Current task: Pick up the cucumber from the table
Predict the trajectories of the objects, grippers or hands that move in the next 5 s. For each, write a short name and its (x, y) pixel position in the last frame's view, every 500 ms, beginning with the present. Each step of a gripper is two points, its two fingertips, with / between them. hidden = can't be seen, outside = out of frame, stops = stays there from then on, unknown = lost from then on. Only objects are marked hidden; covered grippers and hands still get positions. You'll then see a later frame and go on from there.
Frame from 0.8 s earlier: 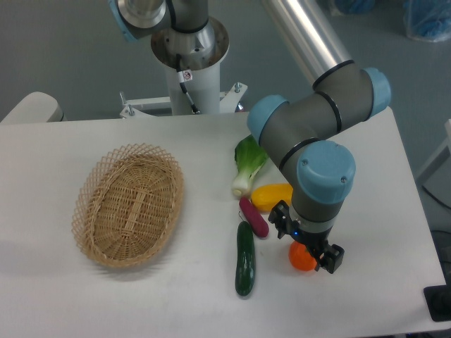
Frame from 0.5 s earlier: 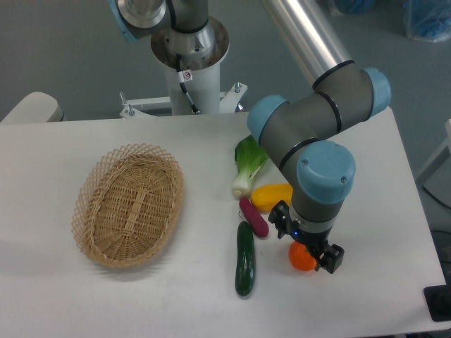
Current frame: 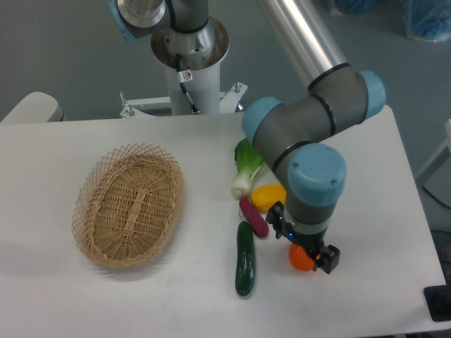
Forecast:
dark green cucumber: (245, 258) (245, 258) (245, 258) (245, 258) (245, 258) (245, 258) (245, 258) (244, 259) (248, 258) (270, 253) (302, 248)
gripper: (317, 264)/(283, 235) (284, 261)/(250, 235) (275, 260)/(241, 236) (262, 272)/(227, 255) (259, 273)/(224, 257) (260, 273)/(224, 258) (261, 275)/(225, 262) (254, 273)/(232, 266) (252, 274)/(239, 269) (269, 263)/(256, 256) (307, 265)/(293, 258)

